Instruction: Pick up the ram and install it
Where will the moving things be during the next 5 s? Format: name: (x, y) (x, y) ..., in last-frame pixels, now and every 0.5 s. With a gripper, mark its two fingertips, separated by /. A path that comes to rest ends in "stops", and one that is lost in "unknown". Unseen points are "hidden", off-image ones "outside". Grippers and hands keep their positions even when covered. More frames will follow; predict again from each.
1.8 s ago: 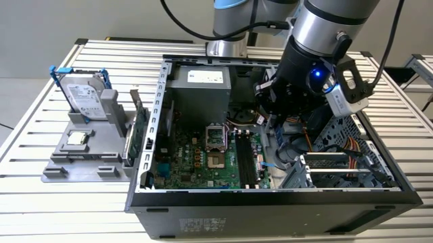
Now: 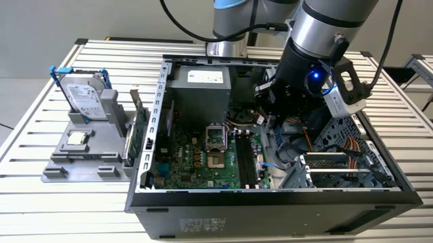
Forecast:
RAM stick: (277, 134) (277, 134) (277, 134) (277, 134) (276, 135) (275, 137) (274, 139) (273, 140) (272, 141) (271, 143) (270, 145)
gripper: (275, 125)/(275, 125) (275, 126)/(275, 126) (275, 126)/(275, 126) (275, 126)/(275, 126) (274, 127)/(274, 127) (272, 129)/(272, 129) (271, 130)/(271, 130) (270, 131)/(270, 131) (269, 133)/(269, 133) (268, 134)/(268, 134) (268, 136)/(268, 136)

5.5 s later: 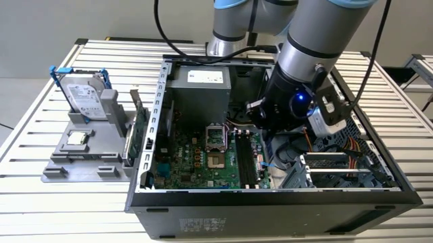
RAM stick: (269, 146) (268, 148) (267, 150) (266, 151) (265, 153) (265, 153) (264, 154) (264, 155) (263, 156) stops
gripper: (267, 138)/(267, 138) (266, 140)/(266, 140) (265, 141)/(265, 141) (264, 143)/(264, 143) (263, 145)/(263, 145) (263, 145)/(263, 145) (263, 146)/(263, 146) (263, 147)/(263, 147) (262, 149)/(262, 149) stops

